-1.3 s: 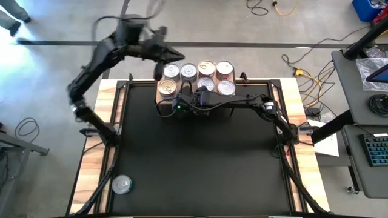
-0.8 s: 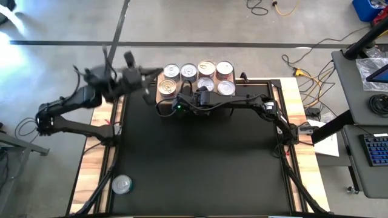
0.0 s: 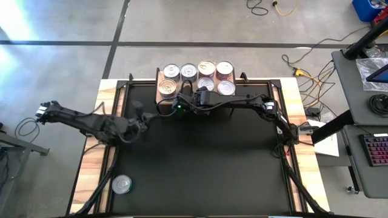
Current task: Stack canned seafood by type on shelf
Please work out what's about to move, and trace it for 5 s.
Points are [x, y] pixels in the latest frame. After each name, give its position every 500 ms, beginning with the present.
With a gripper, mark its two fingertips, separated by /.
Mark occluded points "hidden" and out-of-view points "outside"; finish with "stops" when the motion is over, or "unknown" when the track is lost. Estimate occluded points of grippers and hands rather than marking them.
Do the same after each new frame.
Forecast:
left gripper: [158, 116]/[145, 140] [163, 112]/[155, 134] [169, 108]/[166, 127] [174, 104]/[175, 121] [177, 101]/[179, 118] [179, 97]/[183, 115] [179, 95]/[184, 112] [179, 94]/[184, 110] stops

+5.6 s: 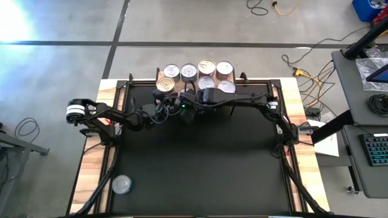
left gripper: [178, 93]/[183, 109] [176, 94]/[180, 111] [166, 94]/[172, 113] [156, 98]/[156, 123] [157, 109]/[152, 132] [160, 117]/[149, 140] [151, 136]/[134, 150] [132, 158]/[115, 168] [115, 176]/[99, 184] [114, 179]/[98, 186] [119, 180]/[104, 187]
right gripper: [179, 98]/[195, 96] [179, 104]/[195, 102] [177, 101]/[195, 100] [178, 99]/[195, 96] [181, 93]/[196, 91] [184, 88]/[198, 86] [187, 87]/[204, 80] [180, 106]/[200, 101] [173, 125]/[196, 124] [177, 126]/[202, 128] [180, 122]/[204, 126]

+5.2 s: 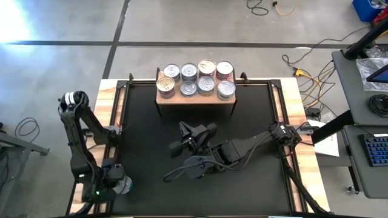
teal-labelled can with silver lid: [122, 184] [122, 184] [142, 173] [142, 173] [145, 174] [153, 178] [155, 178] stops
left gripper: [122, 180]/[107, 188] [131, 177]/[115, 190] [146, 169]/[133, 188] [139, 163]/[126, 180] [142, 167]/[130, 183] [148, 173]/[135, 188] [133, 173]/[119, 186] [126, 172]/[111, 183] [124, 169]/[109, 180] stops
right gripper: [180, 122]/[205, 126] [178, 125]/[203, 127] [181, 131]/[207, 132] [179, 136]/[205, 134] [179, 136]/[205, 134] [178, 140]/[203, 137] [174, 153]/[194, 146] [170, 164]/[186, 153] [168, 175]/[180, 160] [167, 182]/[178, 166] [169, 185]/[182, 172]

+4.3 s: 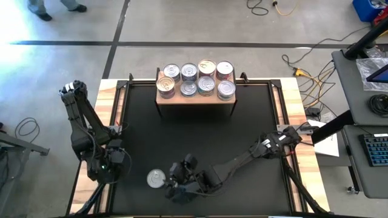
teal-labelled can with silver lid: [156, 179] [156, 179] [156, 179] [156, 179] [158, 178] [178, 173] [204, 166] [205, 166] [205, 163] [209, 158] [210, 162]
left gripper: [122, 167]/[107, 178] [124, 168]/[109, 179] [126, 169]/[111, 181] [130, 173]/[114, 184] [143, 177]/[130, 189] [166, 175]/[157, 191] [183, 167]/[173, 186] [187, 153]/[176, 174] [199, 153]/[189, 170] [195, 163]/[181, 180] [195, 165]/[181, 181]
right gripper: [166, 181]/[176, 163] [168, 184]/[180, 170] [171, 186]/[185, 176] [175, 189]/[187, 179] [182, 189]/[191, 175] [191, 187]/[202, 173] [203, 190]/[213, 178] [206, 186]/[219, 176] [195, 171]/[212, 162] [205, 170]/[220, 160] [206, 172]/[221, 162]

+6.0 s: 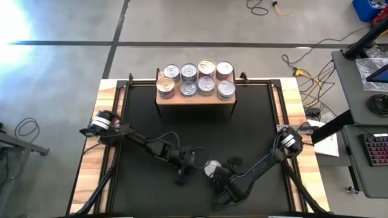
teal-labelled can with silver lid: [213, 169] [205, 163] stops
left gripper: [195, 167]/[181, 183] [178, 158]/[166, 176] [171, 156]/[159, 174] [167, 155]/[155, 173] [167, 156]/[155, 174] [173, 156]/[162, 173] [182, 156]/[173, 173] [188, 156]/[180, 172] [195, 154]/[186, 169] [196, 156]/[187, 171] [195, 158]/[186, 174]
right gripper: [209, 176]/[222, 166] [215, 180]/[224, 168] [209, 176]/[219, 164] [208, 175]/[219, 163] [216, 180]/[224, 167] [217, 188]/[225, 175] [212, 186]/[220, 172] [208, 182]/[218, 167] [204, 182]/[216, 167] [206, 179]/[218, 164] [208, 176]/[220, 161]

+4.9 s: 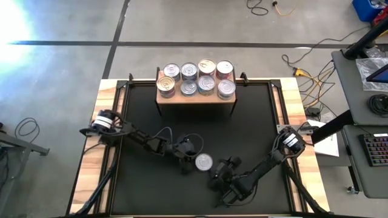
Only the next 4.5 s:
teal-labelled can with silver lid: [204, 162] [204, 163] [204, 163] [204, 164] [202, 164] [199, 164] [197, 164] [198, 164] [197, 163] [194, 149]
left gripper: [195, 158]/[186, 174] [195, 157]/[186, 173] [196, 157]/[186, 172] [196, 156]/[187, 172] [194, 154]/[184, 170] [188, 154]/[177, 168] [184, 156]/[172, 168] [188, 159]/[176, 171] [183, 157]/[172, 169] [170, 142]/[156, 157]
right gripper: [209, 176]/[220, 160] [205, 175]/[218, 161] [202, 174]/[215, 161] [199, 174]/[213, 162] [197, 174]/[211, 162] [195, 173]/[209, 161] [192, 173]/[206, 161] [193, 173]/[207, 161] [192, 172]/[206, 160] [190, 159]/[204, 147]

